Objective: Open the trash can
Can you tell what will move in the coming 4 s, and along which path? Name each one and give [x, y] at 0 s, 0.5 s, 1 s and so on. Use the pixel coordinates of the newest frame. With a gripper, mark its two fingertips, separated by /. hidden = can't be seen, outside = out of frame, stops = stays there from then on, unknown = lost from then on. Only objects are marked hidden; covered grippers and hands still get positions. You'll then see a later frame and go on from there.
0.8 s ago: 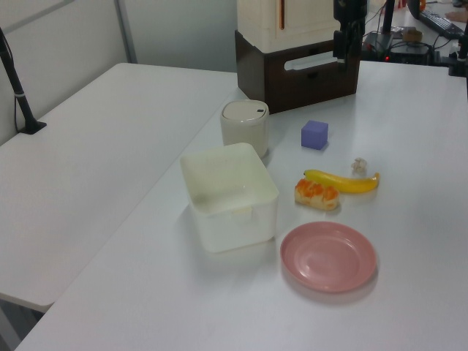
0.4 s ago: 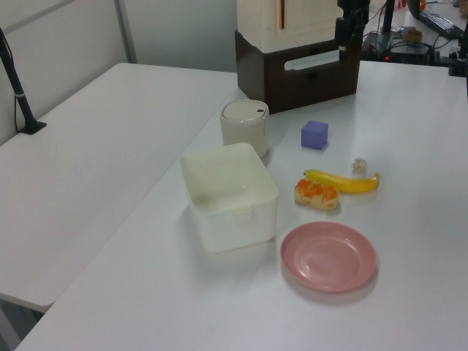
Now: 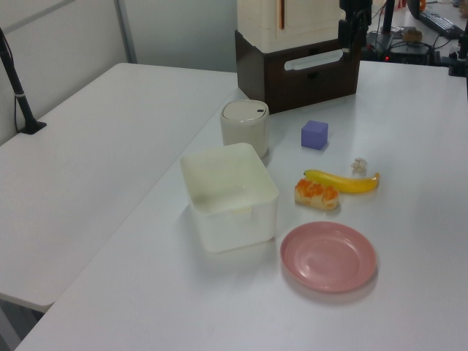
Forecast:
gripper: [362, 47]/[348, 61] [363, 48]/[349, 62] [356, 54]/[343, 68] [311, 81]/[309, 83] [271, 91]/[271, 91] [252, 110]/[252, 111] [249, 107]/[249, 107] [280, 90]/[276, 93] [324, 68]/[311, 80]

